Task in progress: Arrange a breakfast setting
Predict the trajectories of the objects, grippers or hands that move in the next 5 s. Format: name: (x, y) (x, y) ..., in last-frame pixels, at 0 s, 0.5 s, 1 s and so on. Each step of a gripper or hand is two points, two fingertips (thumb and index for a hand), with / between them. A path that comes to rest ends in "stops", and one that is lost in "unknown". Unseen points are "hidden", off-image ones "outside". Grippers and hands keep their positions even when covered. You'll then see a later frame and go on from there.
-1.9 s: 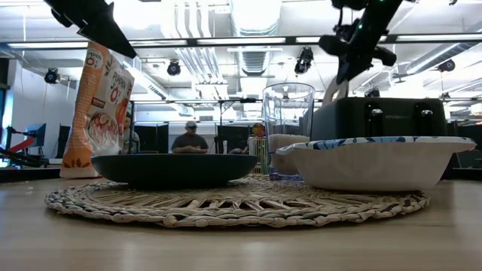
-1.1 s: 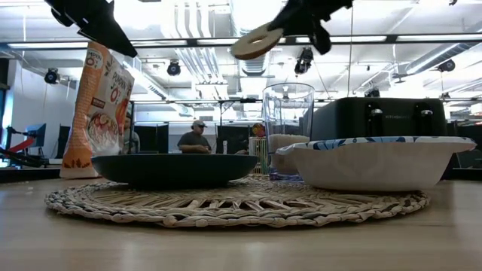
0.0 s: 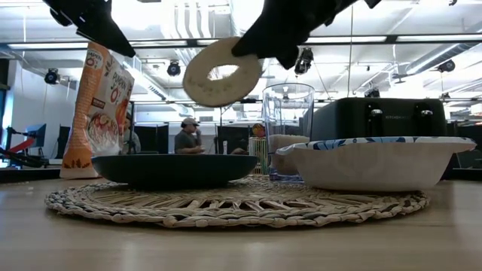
robot's left gripper: (127, 52)/(132, 54) (127, 53)/(131, 54) (127, 53)/(131, 54) (126, 54)/(130, 55) (122, 57)/(126, 59) (115, 60)/(116, 66) stops
robot's right gripper: (233, 50)/(234, 53) (217, 54)/(218, 57) (216, 50)/(218, 59) (274, 48)/(276, 59) (470, 36)/(480, 51) outside outside outside outside outside outside

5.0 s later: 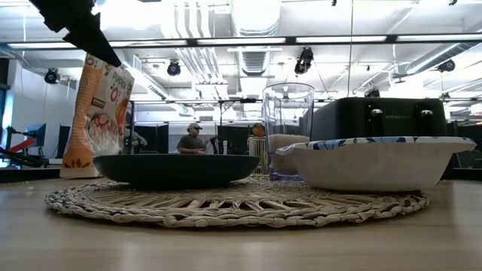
dark red apple: hidden hidden hidden (346, 2) (285, 0) hidden hidden hidden hidden hidden hidden
robot's left gripper: (115, 59)/(118, 64) (128, 51)/(132, 51) (162, 9)/outside outside outside outside outside outside outside outside outside
robot's right gripper: outside outside outside outside outside/(308, 4) outside outside outside outside outside outside

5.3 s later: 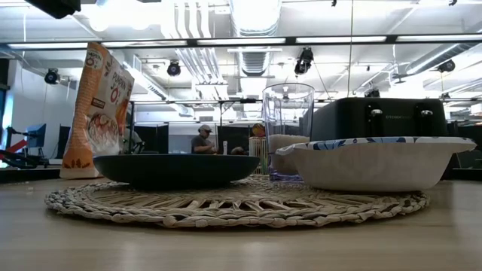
dark red apple: hidden hidden hidden hidden hidden (215, 130) (219, 148) (230, 156) (239, 160) (249, 163) (253, 164)
robot's left gripper: outside outside outside (202, 38)/(208, 31) (205, 101)/(213, 99) (212, 144)/(222, 141) (211, 162)/(222, 160) (209, 164)/(225, 160) (214, 139)/(229, 132) (211, 90)/(220, 78) (203, 46)/(205, 27)
robot's right gripper: outside outside outside outside/(276, 5) (294, 0)/(299, 17) (299, 7)/(303, 22) (301, 10)/(305, 24) (301, 10)/(305, 24) (302, 9)/(305, 23) (323, 14)/(328, 26) (306, 54)/(315, 56)

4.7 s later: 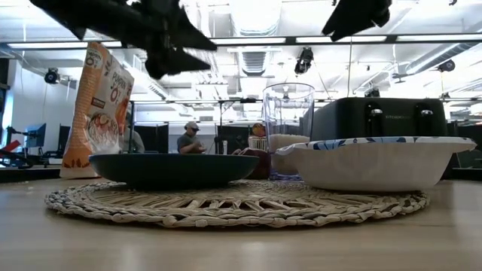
robot's left gripper: (208, 68)/(214, 52) (202, 46)/(204, 26) (200, 47)/(205, 34) (197, 46)/(203, 33) (197, 46)/(203, 34) (196, 47)/(203, 36) (196, 48)/(202, 37) (196, 49)/(202, 39) (196, 50)/(202, 40) stops
robot's right gripper: (322, 34)/(329, 41) (291, 66)/(299, 69) (274, 106)/(276, 103) (263, 123)/(266, 119) (261, 125)/(265, 120) (258, 128)/(260, 123) (259, 129)/(261, 126) (255, 131)/(256, 128) (256, 131)/(257, 129) (254, 133)/(255, 130) (248, 122)/(249, 119)

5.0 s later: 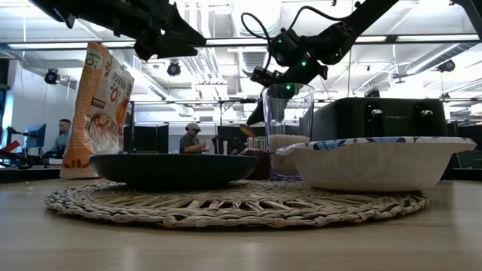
shiny metal spoon: (256, 145) (256, 145) (256, 145) (256, 145) (256, 145) (256, 145) (256, 145) (256, 145) (258, 145) (259, 137) (260, 129)
robot's left gripper: (195, 52)/(202, 43) (195, 53)/(202, 45) (204, 87)/(212, 89) (223, 92)/(228, 98) (237, 112)/(240, 124) (242, 119)/(245, 130) (243, 123)/(244, 130) (245, 128)/(245, 131) (246, 128)/(246, 128) (246, 127)/(246, 127) (255, 97)/(255, 97)
robot's right gripper: (248, 122)/(249, 119) (247, 123)/(248, 120) (256, 110)/(258, 109) (281, 113)/(284, 111) (295, 113)/(298, 112) stops

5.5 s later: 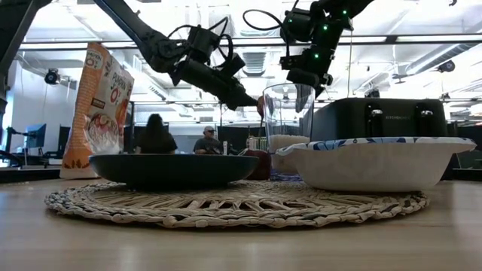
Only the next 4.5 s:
shiny metal spoon: (261, 122) (271, 133) (279, 142) (279, 142) (279, 142) (279, 142) (279, 142) (270, 127) (258, 98) (252, 80)
human hand: outside outside outside outside (102, 26)/(299, 8) (138, 83)/(320, 29) (151, 99)/(331, 36) outside outside outside
robot's left gripper: (255, 102)/(255, 102) (257, 122)/(257, 122) (257, 122)/(258, 123) (271, 127)/(274, 130) (279, 124)/(283, 127) (282, 124)/(286, 127) (286, 128)/(286, 129) (281, 113)/(281, 114) (271, 78)/(271, 78) (248, 55)/(249, 55)
robot's right gripper: (297, 113)/(300, 112) (297, 113)/(300, 112) (297, 113)/(300, 112) (298, 113)/(301, 112) (299, 114)/(301, 113) (299, 114)/(302, 113) (300, 114)/(302, 113) (300, 114)/(303, 113) (292, 91)/(294, 92) (268, 80)/(271, 81)

